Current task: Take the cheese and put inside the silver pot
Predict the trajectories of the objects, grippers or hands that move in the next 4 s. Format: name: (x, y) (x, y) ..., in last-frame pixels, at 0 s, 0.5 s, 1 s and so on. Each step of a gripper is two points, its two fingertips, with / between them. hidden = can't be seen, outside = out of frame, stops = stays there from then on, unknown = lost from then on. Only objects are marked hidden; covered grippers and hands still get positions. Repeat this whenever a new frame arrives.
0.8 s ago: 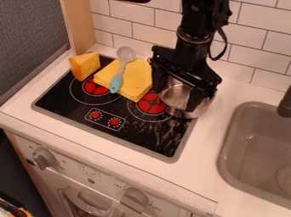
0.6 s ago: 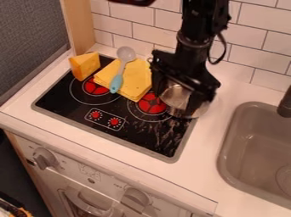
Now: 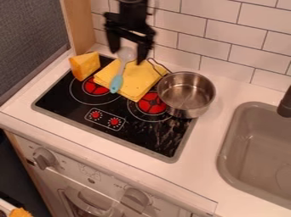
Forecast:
yellow cheese wedge: (85, 66) (85, 66) (85, 66) (85, 67) (84, 68) (105, 58) (162, 73) (178, 89) (183, 93)
black robot gripper: (114, 52)/(139, 63) (99, 49)/(123, 60) (84, 49)/(107, 60) (80, 58)/(98, 67) (80, 65)/(95, 73) (102, 55)/(117, 63) (160, 70)/(175, 79) (174, 80)/(191, 89) (167, 80)/(195, 95)

